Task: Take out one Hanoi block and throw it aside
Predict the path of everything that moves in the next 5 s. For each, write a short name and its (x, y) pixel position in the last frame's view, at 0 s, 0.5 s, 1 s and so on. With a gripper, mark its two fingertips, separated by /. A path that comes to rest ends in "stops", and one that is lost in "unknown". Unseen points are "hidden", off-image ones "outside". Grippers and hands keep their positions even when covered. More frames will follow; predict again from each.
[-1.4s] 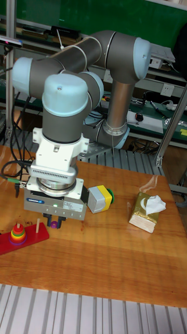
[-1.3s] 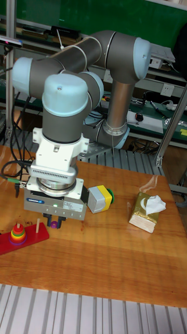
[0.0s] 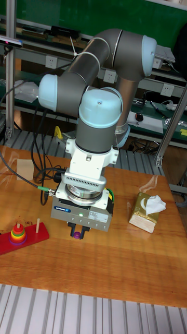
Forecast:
small purple ring: (77, 235) (77, 241) (78, 247) (77, 253) (76, 257) (75, 260) (75, 263) (74, 266) stops
robot gripper: (72, 236)/(81, 238) (73, 242)/(82, 243) (73, 248)/(82, 250) (72, 253)/(81, 255) (71, 258)/(80, 260) (71, 261)/(79, 263) (70, 264)/(79, 266) (69, 267)/(78, 269) (69, 267)/(78, 269) (68, 267)/(79, 269) (67, 267)/(81, 269)

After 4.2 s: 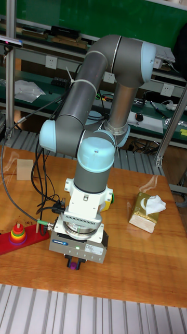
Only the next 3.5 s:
robot gripper: (69, 267)/(77, 269) (68, 267)/(80, 269) (67, 267)/(82, 270) (66, 265)/(83, 268) (66, 261)/(83, 265) (63, 251)/(81, 255) (62, 244)/(77, 247) (62, 242)/(74, 244)

